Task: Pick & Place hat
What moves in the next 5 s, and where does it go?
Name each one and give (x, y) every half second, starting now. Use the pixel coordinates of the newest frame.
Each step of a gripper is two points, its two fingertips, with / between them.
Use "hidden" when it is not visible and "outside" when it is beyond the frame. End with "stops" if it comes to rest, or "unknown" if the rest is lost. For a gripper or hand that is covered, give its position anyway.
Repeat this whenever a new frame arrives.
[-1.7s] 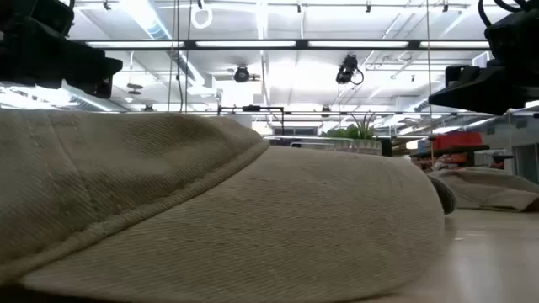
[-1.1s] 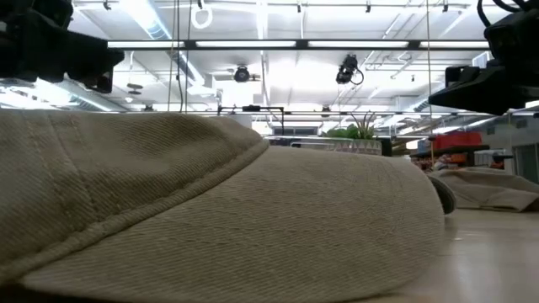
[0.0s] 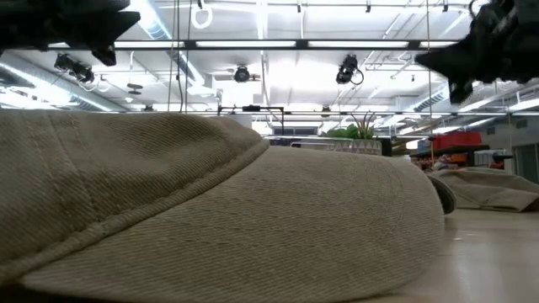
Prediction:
tan baseball cap: (483, 189) (483, 189) (478, 183) (452, 153) (426, 123) (378, 115) (316, 122) (303, 144) (303, 162) hidden hidden
robot's left gripper: (143, 18)/(135, 5) (177, 54)/(175, 44) (179, 59)/(177, 48) (179, 59)/(177, 48) (179, 59)/(177, 48) (179, 58)/(177, 48) (179, 57)/(177, 47) (179, 58)/(177, 47) (179, 58)/(177, 47) (178, 61)/(177, 51) (171, 79)/(169, 67)
robot's right gripper: (415, 55)/(415, 56) (394, 53)/(393, 55) (455, 144)/(453, 144) (470, 190)/(472, 188) (438, 142)/(438, 142) (355, 35)/(355, 35) (302, 86)/(303, 87) (301, 138)/(301, 138) (303, 148)/(309, 148) (270, 92)/(277, 98) (223, 105)/(234, 113)

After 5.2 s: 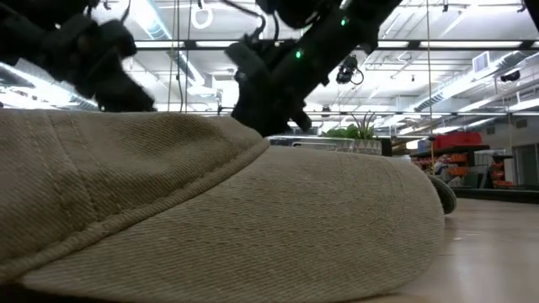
tan baseball cap: hidden hidden hidden hidden hidden (216, 130) (211, 126) (235, 128) (279, 83) (291, 95) (294, 124)
grey-green baseball cap: (355, 188) (355, 188) (355, 188) (355, 188) (358, 188) (366, 187) stops
robot's left gripper: (155, 115)/(152, 106) (169, 127)/(160, 126) (166, 172)/(155, 179) (151, 197)/(150, 197) (189, 144)/(189, 144) (216, 101)/(216, 100) (215, 94)/(215, 93) (214, 97)/(214, 93) stops
robot's right gripper: (224, 138)/(236, 144) (227, 154)/(238, 158) (227, 154)/(238, 158) (227, 154)/(238, 158) (217, 104)/(226, 114) (220, 101)/(231, 103) (232, 115)/(243, 115) (246, 121)/(246, 121) (290, 40)/(290, 40) (290, 96)/(290, 96) (293, 140)/(293, 140)

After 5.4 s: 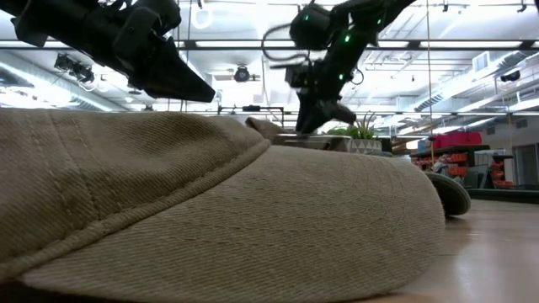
tan baseball cap: (296, 147) (299, 151) (302, 156) (307, 166) hidden hidden hidden hidden hidden hidden (308, 166)
tan baseball cap: (185, 209) (185, 209) (185, 209) (185, 209) (185, 209) (185, 209) (185, 209) (185, 209) (179, 178) (200, 117) (247, 98)
robot's left gripper: (213, 99)/(215, 94) (213, 98)/(215, 94) (213, 99)/(215, 94) (213, 99)/(215, 94) (212, 100)/(214, 95) (210, 96)/(206, 88) (182, 50)/(156, 30) (225, 124)/(184, 107) (227, 205)/(203, 207) (243, 140)/(243, 138) (244, 123)/(246, 123)
robot's right gripper: (301, 135)/(297, 130) (260, 84)/(262, 83) (271, 139)/(271, 139) (291, 163)/(291, 163) (292, 150)/(292, 150) (301, 89)/(295, 92) (341, 37)/(323, 53) (341, 32)/(324, 49) (341, 31)/(324, 49) (339, 31)/(321, 47) (285, 40)/(290, 39)

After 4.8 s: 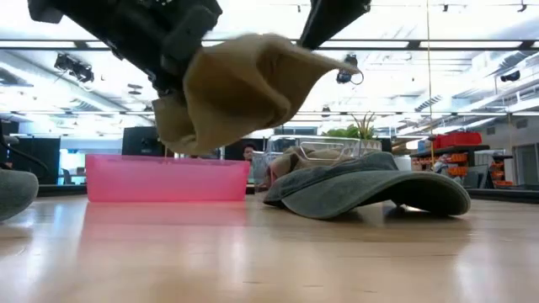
tan baseball cap: (240, 94) (258, 104) (270, 109) (284, 107) (292, 105) (325, 99) (342, 60) (336, 63) (322, 99) (309, 135) (303, 150)
robot's left gripper: (242, 113)/(243, 112) (253, 119)/(255, 119) (258, 113)/(260, 112) (260, 108)/(263, 107) (264, 103)/(267, 101) (279, 62)/(292, 58) (221, 45)/(230, 46) (179, 34)/(181, 30) (192, 74)/(194, 71) (192, 85)/(196, 82) (192, 71)/(192, 65)
robot's right gripper: (303, 53)/(300, 51) (276, 47)/(283, 47) (291, 88)/(295, 79) (304, 96)/(310, 83) (308, 93)/(308, 91) (323, 89)/(323, 88) (351, 42)/(351, 42) (311, 74)/(311, 74) (300, 134)/(299, 133) (300, 158)/(299, 155) (315, 121)/(313, 117)

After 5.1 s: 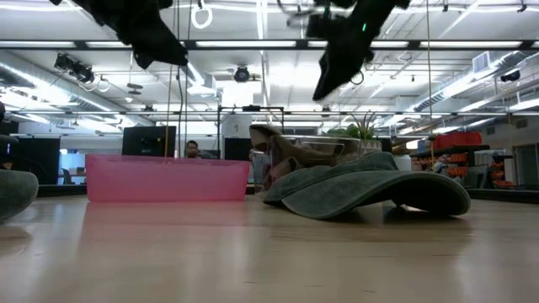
grey-green baseball cap: (7, 194) (7, 194) (7, 194) (7, 194) (17, 161) (35, 107) (65, 71) (105, 104) (145, 137) (173, 164) (184, 179)
pink plastic bin: (167, 179) (167, 179) (167, 179) (167, 179) (167, 179) (167, 179) (167, 179) (167, 179) (167, 179) (172, 179) (180, 179)
robot's left gripper: (187, 64)/(186, 56) (170, 55)/(167, 42) (53, 76)/(38, 56) outside outside outside (92, 66)/(92, 66) (169, 99)/(169, 99) (179, 140)/(178, 140) (188, 152)/(187, 152) (191, 167)/(188, 169)
robot's right gripper: (317, 101)/(314, 101) (348, 106)/(336, 114) (360, 162)/(349, 164) (353, 157)/(342, 160) (348, 155)/(338, 158) (341, 152)/(332, 155) (311, 112)/(302, 118) (304, 106)/(295, 112) stops

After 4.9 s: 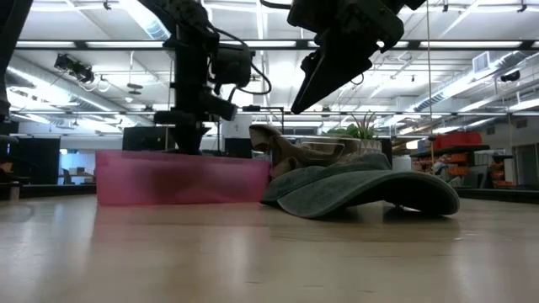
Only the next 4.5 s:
grey-green baseball cap: (360, 188) (360, 188) (360, 188) (372, 191) (383, 192) (377, 183) (384, 183) (334, 162) (325, 152) (320, 148)
robot's left gripper: (192, 164)/(190, 164) (181, 166)/(175, 174) (188, 137)/(184, 142) (220, 124)/(218, 124) (226, 118)/(225, 117) (225, 117)/(224, 116) (231, 112)/(224, 108) (286, 60)/(278, 59) (298, 83)/(289, 86) (315, 88)/(306, 96)
robot's right gripper: (303, 105)/(295, 111) (309, 105)/(301, 113) (333, 117)/(323, 123) (362, 169)/(354, 168) (384, 188)/(378, 189) (376, 155)/(375, 155) (388, 157)/(388, 157) (332, 119)/(332, 119) (319, 107)/(319, 107) (321, 108)/(321, 108)

